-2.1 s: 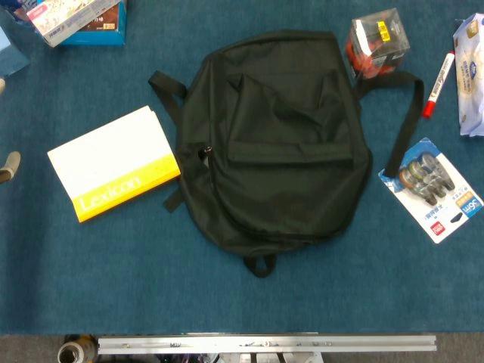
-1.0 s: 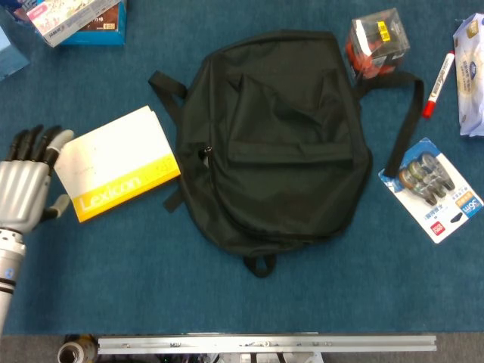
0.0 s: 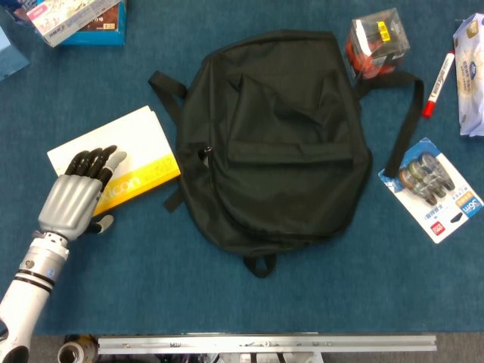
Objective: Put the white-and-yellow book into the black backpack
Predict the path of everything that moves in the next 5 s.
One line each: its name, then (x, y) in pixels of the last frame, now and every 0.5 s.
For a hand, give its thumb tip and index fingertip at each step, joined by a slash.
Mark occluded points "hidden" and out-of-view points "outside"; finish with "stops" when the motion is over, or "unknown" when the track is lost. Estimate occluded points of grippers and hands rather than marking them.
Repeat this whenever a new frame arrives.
white-and-yellow book: (114, 163) (110, 154) (103, 148) (103, 148) (105, 147) (105, 146) (107, 144) (108, 131) (110, 117) (108, 111) (100, 110)
left robot hand: (110, 219)/(123, 154) (90, 202)/(93, 136) (79, 190)/(79, 132) (86, 192)/(91, 138) (91, 191)/(99, 137) (93, 188)/(100, 137) (93, 185)/(101, 138) (90, 165)/(98, 141) (91, 145)/(97, 136) (86, 137)/(90, 132) (75, 135)/(79, 131)

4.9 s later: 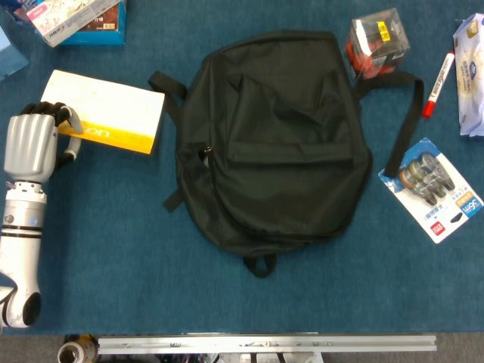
white-and-yellow book: (101, 111) (95, 104) (102, 119) (99, 130) (95, 135) (93, 136) (89, 135) (87, 127) (92, 132) (106, 143) (132, 150)
black backpack: (272, 144) (272, 144) (272, 144) (272, 144) (272, 144) (272, 144) (272, 144) (272, 143) (271, 142) (270, 141) (255, 132)
left robot hand: (77, 135)/(81, 132) (68, 132)/(72, 128) (71, 147)/(75, 144) (67, 159)/(71, 155) (64, 164)/(67, 161) (61, 165)/(65, 162) (57, 165)/(61, 161) (51, 158)/(55, 154) (52, 160)/(57, 156) (61, 166)/(64, 162) (84, 171)/(88, 166)
right robot hand: outside outside (420, 199)/(401, 113) (350, 220)/(309, 147) (318, 244)/(270, 181) (296, 245)/(247, 186) (284, 219)/(245, 166) (266, 163)/(253, 145) (263, 123)/(252, 107) (256, 86)/(244, 71) (236, 59)/(224, 46)

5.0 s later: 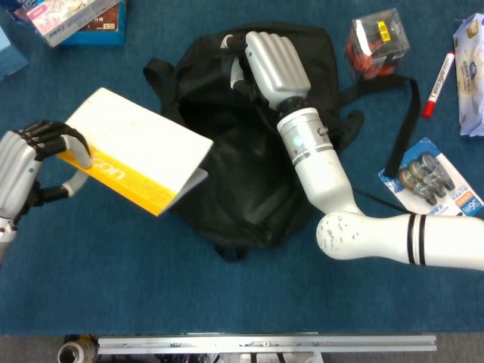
white-and-yellow book: (132, 150) (167, 166) (196, 171) (213, 171) (230, 173) (235, 166) (242, 159) (233, 149) (218, 130) (224, 128) (234, 126)
black backpack: (255, 132) (248, 130) (245, 129) (244, 129) (244, 129) (244, 129) (244, 129) (242, 127) (233, 122) stops
left robot hand: (84, 171)/(88, 166) (120, 180)/(125, 176) (148, 183)/(153, 178) (164, 182)/(168, 177) (180, 182)/(184, 177) (186, 176)/(189, 170) (197, 172)/(201, 166) (191, 163)/(195, 158) (176, 149)/(181, 143) (183, 150)/(187, 143) (195, 148)/(199, 142)
right robot hand: (236, 59)/(224, 46) (228, 53)/(215, 41) (224, 52)/(210, 40) (224, 50)/(210, 39) (223, 49)/(209, 38) (222, 49)/(208, 38) (222, 48)/(207, 37) (225, 46)/(210, 36) (226, 47)/(211, 37) (221, 50)/(205, 40) (218, 51)/(203, 41)

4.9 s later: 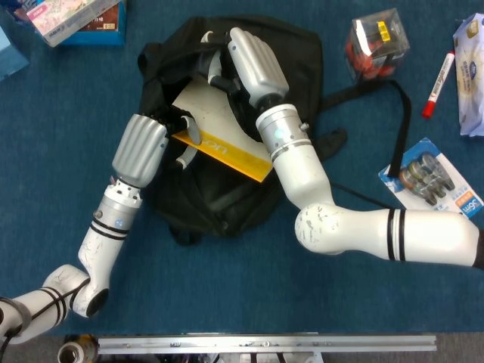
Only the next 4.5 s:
white-and-yellow book: (233, 127) (237, 122) (235, 126) (231, 137) (218, 144) (207, 148) (197, 152) (193, 153) stops
black backpack: (230, 123) (231, 123) (231, 123) (231, 123) (226, 122) (213, 124) (205, 125) stops
left robot hand: (194, 149)/(197, 143) (199, 143)/(203, 137) (198, 147)/(205, 132) (198, 157)/(200, 98) (171, 162)/(172, 94) (155, 172)/(151, 100) (142, 178)/(135, 105) (119, 176)/(108, 101) (75, 165)/(58, 90) (32, 158)/(10, 82)
right robot hand: (218, 51)/(203, 42) (221, 49)/(205, 39) (221, 49)/(205, 39) (221, 50)/(205, 40) (220, 56)/(206, 43) (202, 79)/(200, 51) (190, 108)/(186, 53) (215, 99)/(209, 33) (308, 78)/(292, 36) (411, 89)/(394, 61)

